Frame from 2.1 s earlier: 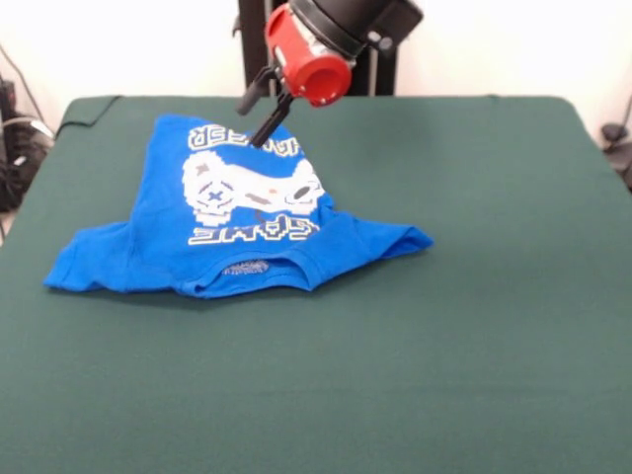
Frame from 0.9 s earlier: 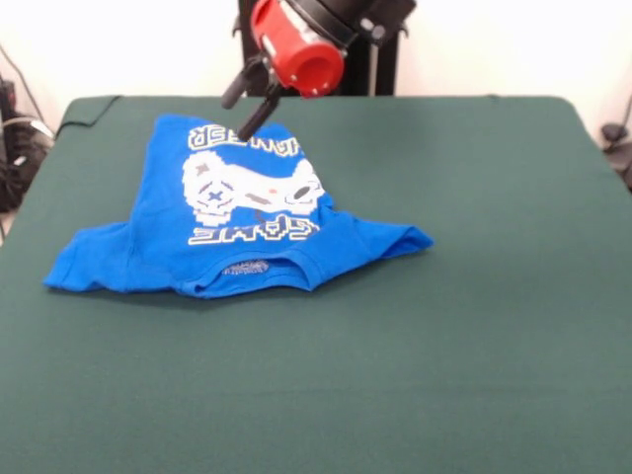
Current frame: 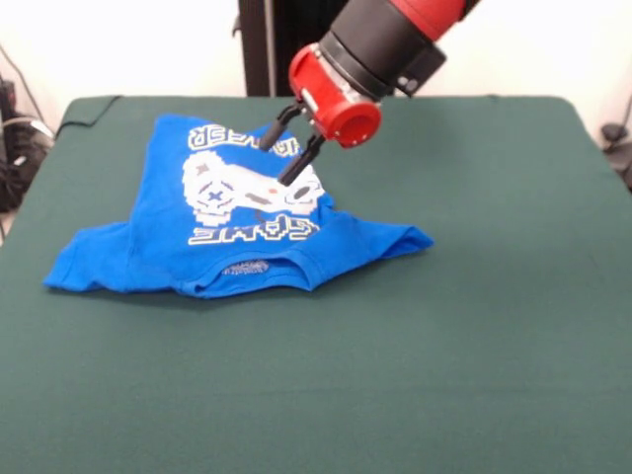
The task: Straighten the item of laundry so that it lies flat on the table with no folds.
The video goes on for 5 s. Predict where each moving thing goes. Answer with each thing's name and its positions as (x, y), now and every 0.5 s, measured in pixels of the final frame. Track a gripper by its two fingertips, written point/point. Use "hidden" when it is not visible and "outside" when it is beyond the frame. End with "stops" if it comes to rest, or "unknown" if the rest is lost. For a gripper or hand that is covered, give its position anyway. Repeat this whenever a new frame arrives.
blue printed T-shirt: (229, 215) (229, 215) (229, 215) (229, 215) (229, 215) (228, 215) (227, 215) (220, 215) (203, 212) (197, 210) (196, 209)
gripper: (276, 175)/(263, 150) (300, 183)/(285, 158) (337, 194)/(321, 169) (359, 188)/(344, 163) (335, 176)/(323, 151) (303, 174)/(292, 149) (296, 175)/(285, 150) (261, 171)/(251, 145) (195, 165)/(185, 138) (176, 171)/(165, 144) (177, 184)/(171, 159)

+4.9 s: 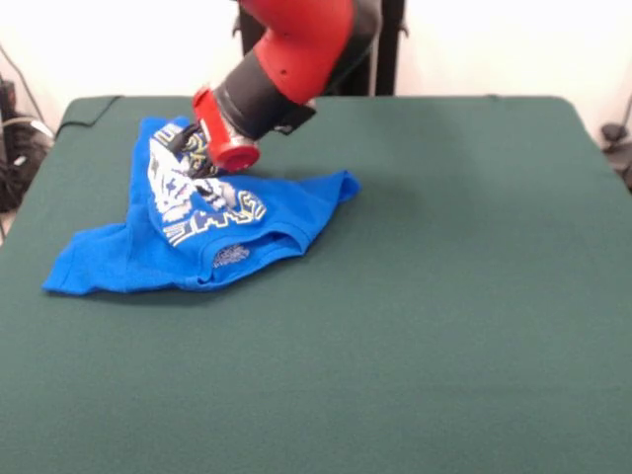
blue printed T-shirt: (196, 209) (196, 209) (199, 207) (199, 207) (199, 207) (199, 207) (201, 209) (201, 209) (199, 212) (193, 259) (183, 296)
gripper: (177, 182)/(169, 157) (188, 182)/(189, 158) (227, 161)/(224, 135) (248, 108)/(232, 77) (249, 133)/(232, 102) (200, 172)/(185, 142) (242, 215)/(227, 187) (251, 227)/(237, 198) (247, 233)/(233, 204) (236, 290)/(213, 259) (234, 335)/(206, 306)

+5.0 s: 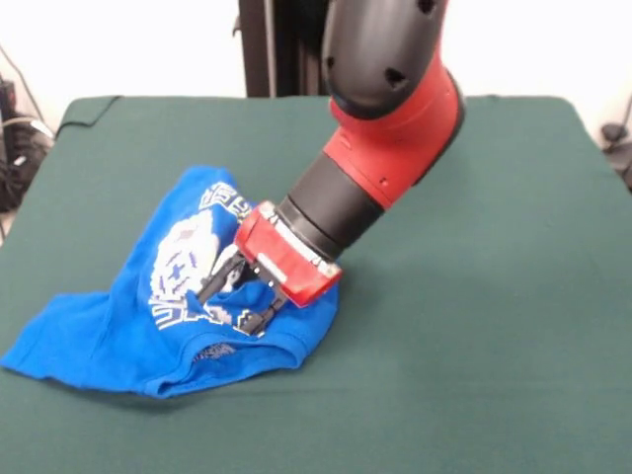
blue printed T-shirt: (183, 296) (186, 302) (197, 313) (219, 327) (336, 349) (363, 351) (346, 320) (336, 316) (334, 317) stops
gripper: (233, 336)/(205, 307) (222, 348)/(211, 319) (218, 353)/(221, 324) (271, 368)/(273, 338) (423, 375)/(416, 345) (427, 348)/(410, 317) (394, 300)/(374, 268) (375, 300)/(357, 268) (369, 316)/(355, 284) (365, 334)/(351, 302) (364, 335)/(351, 303)

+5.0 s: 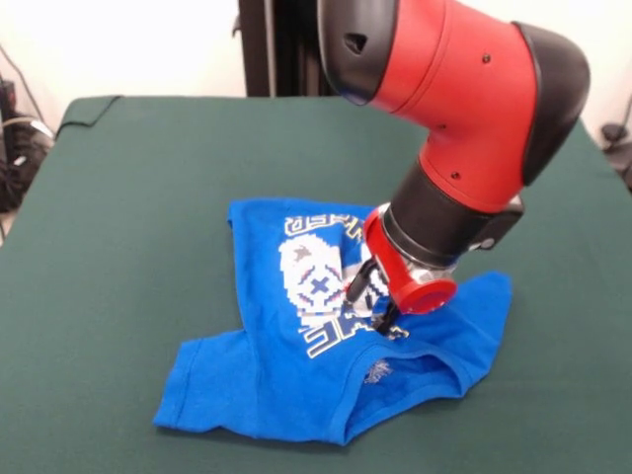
blue printed T-shirt: (331, 320) (332, 326) (337, 340) stops
gripper: (364, 335)/(351, 303) (370, 342)/(356, 310) (377, 361)/(361, 329) (386, 366)/(369, 335) (395, 325)/(378, 294) (400, 275)/(382, 245) (416, 273)/(398, 243) (393, 285)/(377, 254) (344, 277)/(331, 247) (326, 286)/(315, 256) (324, 288)/(314, 257)

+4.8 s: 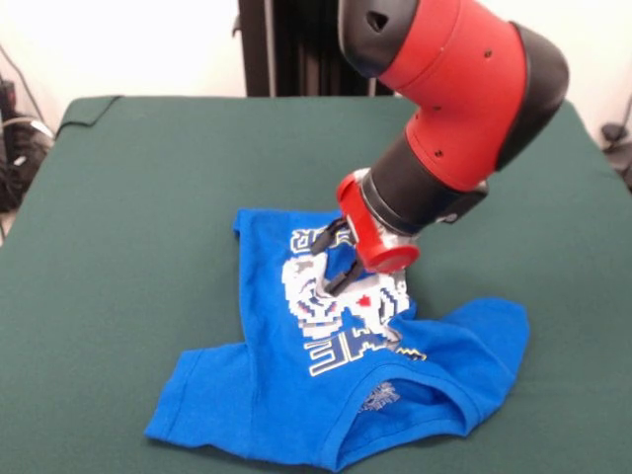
blue printed T-shirt: (337, 341) (337, 340) (324, 320) (311, 309) (299, 299) (285, 291) (281, 287) stops
gripper: (324, 287)/(314, 257) (323, 285)/(315, 254) (301, 243)/(300, 211) (277, 228)/(278, 196) (268, 225)/(268, 194) (251, 200)/(251, 168) (228, 164)/(228, 132) (234, 181)/(233, 151) (258, 198)/(253, 170) (294, 232)/(286, 203) (358, 306)/(343, 278)

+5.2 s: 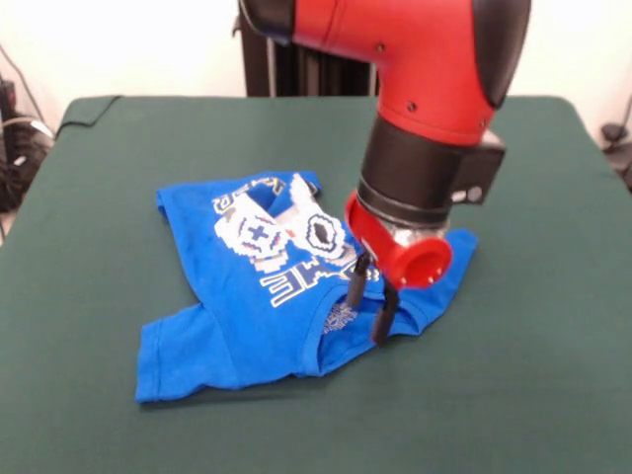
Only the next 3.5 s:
blue printed T-shirt: (281, 287) (281, 287) (281, 287) (281, 287) (281, 287) (281, 290) (281, 295) (279, 300)
gripper: (369, 330)/(352, 302) (376, 365)/(357, 338) (369, 360)/(352, 330) (351, 336)/(351, 336) (352, 338)/(352, 338) (349, 348)/(349, 348) (330, 366)/(330, 366) (268, 395)/(268, 395)

